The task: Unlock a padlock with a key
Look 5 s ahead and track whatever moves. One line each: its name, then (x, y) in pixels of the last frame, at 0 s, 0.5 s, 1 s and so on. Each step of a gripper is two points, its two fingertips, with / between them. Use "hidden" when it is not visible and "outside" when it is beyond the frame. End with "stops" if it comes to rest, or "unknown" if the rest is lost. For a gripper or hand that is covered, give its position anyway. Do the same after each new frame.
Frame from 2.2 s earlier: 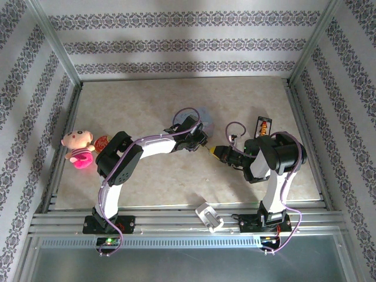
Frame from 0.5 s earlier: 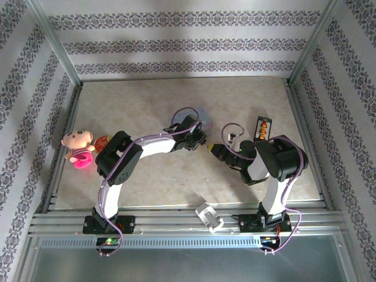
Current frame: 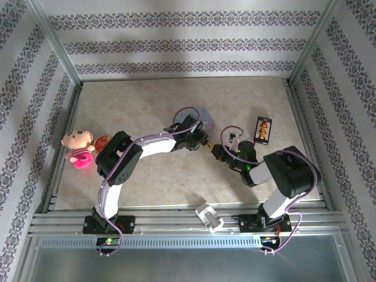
small silver key: (209, 146) (207, 145) (207, 143) (206, 142) (204, 140) (204, 139) (206, 139) (207, 140) (205, 140) stops
robot's right gripper: (211, 147)/(211, 147) (209, 146)/(209, 146) (208, 144)/(208, 144) (207, 142)/(207, 142) (205, 138)/(205, 138) (205, 137)/(206, 139) (210, 137)/(211, 139) (208, 141)/(210, 143) (206, 142)/(207, 143) stops

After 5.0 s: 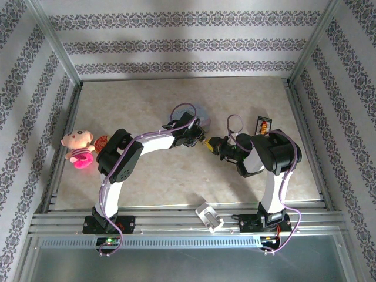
small silver key: (204, 142) (206, 141) (206, 141) (203, 143) (201, 145) (201, 145) hidden (200, 145) (198, 143) (195, 142) (195, 141)
robot's left gripper: (201, 138)/(204, 135) (202, 138)/(205, 134) (201, 138)/(205, 134) (199, 150)/(212, 137) (191, 142)/(204, 128) (174, 130)/(189, 119) (162, 122)/(180, 113) (160, 125)/(178, 117) (160, 126)/(178, 119) stops
robot's right gripper: (205, 141)/(205, 141) (206, 140)/(206, 140) (207, 140)/(207, 140) (208, 138)/(208, 139) (211, 132)/(214, 138) (202, 146)/(211, 144) (201, 142)/(210, 141) (198, 141)/(204, 140) (196, 138)/(200, 138) (196, 136)/(196, 136) (197, 135)/(197, 135)

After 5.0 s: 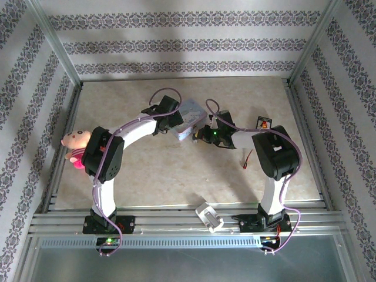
light blue tin box: (187, 120) (187, 119) (186, 118) (186, 118) (186, 117) (186, 116) (188, 110) (192, 114) (192, 119) (192, 123) (192, 127)
small black padlock: (195, 136) (194, 133) (195, 130) (196, 128) (197, 126) (198, 124) (200, 118) (200, 127) (200, 132) (199, 136) (199, 140)
small silver key: (195, 141) (193, 139) (194, 135) (195, 133) (197, 131) (197, 129) (200, 123) (200, 132) (199, 136) (199, 140) (199, 144)
robot's left gripper: (160, 128)/(177, 120) (160, 129)/(177, 120) (160, 129)/(177, 120) (160, 130)/(177, 121) (160, 130)/(177, 121) (160, 130)/(177, 121) (159, 131)/(176, 122) (155, 131)/(172, 122) (151, 125)/(169, 117) (176, 112)/(198, 112) (172, 126)/(191, 131)
robot's right gripper: (197, 135)/(197, 135) (196, 133)/(196, 133) (198, 128)/(198, 128) (199, 127)/(199, 127) (201, 126)/(201, 126) (201, 123)/(201, 123) (204, 117)/(204, 117) (202, 126)/(202, 126) (203, 136)/(203, 136) (201, 139)/(201, 139) (203, 140)/(203, 140)

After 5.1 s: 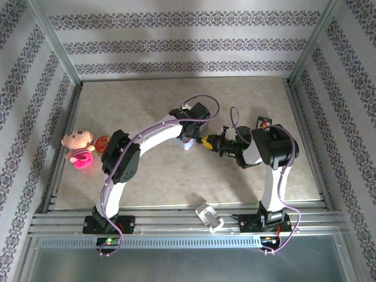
small black padlock: (199, 140) (204, 141) (206, 140) (206, 135) (213, 137) (221, 146) stops
small silver key: (199, 145) (204, 145) (205, 142) (206, 136) (212, 139) (219, 151) stops
robot's left gripper: (171, 126)/(190, 131) (170, 126)/(190, 131) (170, 126)/(190, 131) (171, 126)/(190, 131) (171, 125)/(190, 130) (167, 127)/(187, 130) (161, 145)/(179, 136) (172, 142)/(185, 134) (169, 125)/(181, 116) (159, 124)/(175, 114) (124, 124)/(146, 123)
robot's right gripper: (203, 140)/(203, 140) (207, 141)/(207, 141) (208, 140)/(208, 140) (208, 134)/(208, 134) (216, 138)/(216, 138) (220, 144)/(226, 147) (215, 113)/(223, 115) (200, 112)/(206, 112) (200, 127)/(206, 128) (214, 124)/(227, 127) (237, 130)/(259, 131)

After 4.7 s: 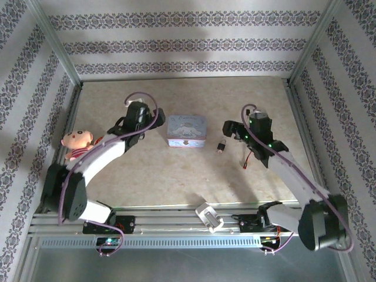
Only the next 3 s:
robot's left gripper: (142, 119)/(161, 113) (115, 122)/(137, 122) (110, 124)/(131, 125) (115, 135)/(135, 137) (116, 127)/(135, 129) stops
robot's right gripper: (226, 125)/(245, 129) (239, 135)/(261, 133) (244, 135)/(265, 133) (242, 135)/(263, 132) (239, 135)/(260, 132) (245, 129)/(265, 130) (246, 127)/(266, 128)

